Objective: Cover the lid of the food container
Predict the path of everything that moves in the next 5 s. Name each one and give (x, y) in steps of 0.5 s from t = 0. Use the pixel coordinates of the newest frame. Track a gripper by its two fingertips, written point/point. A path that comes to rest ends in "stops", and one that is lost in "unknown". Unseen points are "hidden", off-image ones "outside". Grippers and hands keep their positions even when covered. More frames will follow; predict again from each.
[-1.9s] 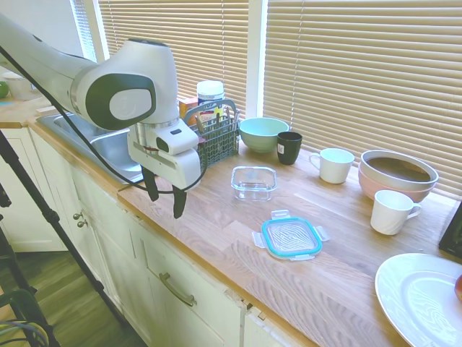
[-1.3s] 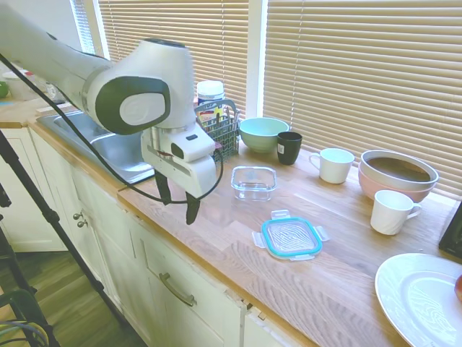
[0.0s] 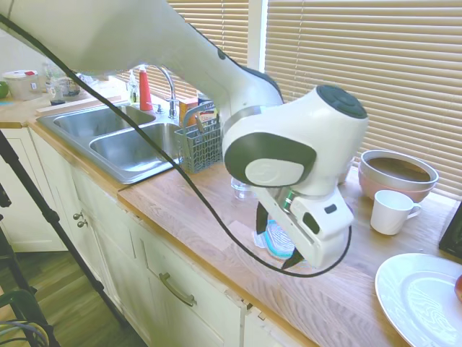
clear lid with blue rim: (291, 237) (291, 237) (291, 237) (288, 234) (285, 231) (280, 227) (271, 226) (272, 222) (273, 209) (288, 199) (284, 171)
gripper: (283, 261)/(261, 230) (300, 270)/(279, 238) (309, 260)/(288, 230) (307, 258)/(286, 228) (301, 255)/(284, 229) (294, 251)/(287, 239) (289, 244)/(289, 243) (291, 233)/(291, 233) (288, 200)/(288, 200) (294, 173)/(294, 172) (292, 139)/(292, 139)

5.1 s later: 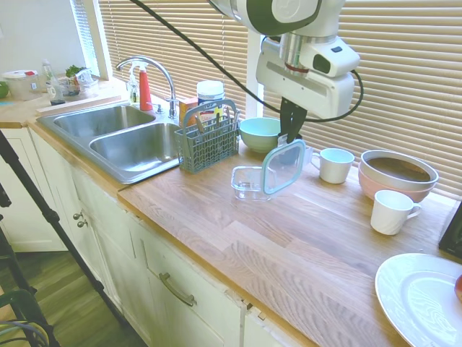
clear lid with blue rim: (283, 167) (246, 169) (230, 169) (234, 174) (244, 173) (245, 168) (249, 171) (252, 166) (253, 162) stops
gripper: (289, 137)/(289, 137) (259, 138)/(259, 138) (234, 136)/(234, 136) (245, 153)/(245, 153) (253, 143)/(253, 143) (253, 140)/(253, 140) (257, 148)/(257, 148) (261, 143)/(261, 143) (261, 133)/(261, 133) (258, 129)/(258, 129) (257, 132)/(257, 132)

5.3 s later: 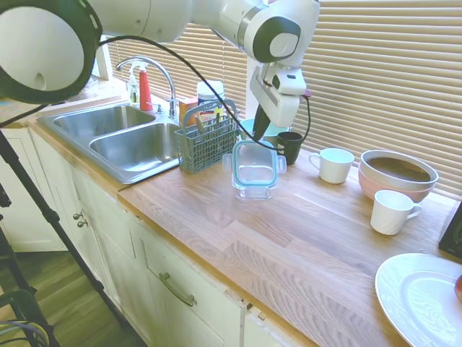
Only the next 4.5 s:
gripper: (258, 134)/(258, 134) (255, 134)/(255, 134) (253, 138)/(253, 138) (251, 143)/(251, 143) (250, 145)/(250, 145) (250, 145)/(250, 144) (253, 146)/(249, 139) (270, 143)/(261, 132) (286, 142)/(269, 128) (281, 154)/(260, 142)

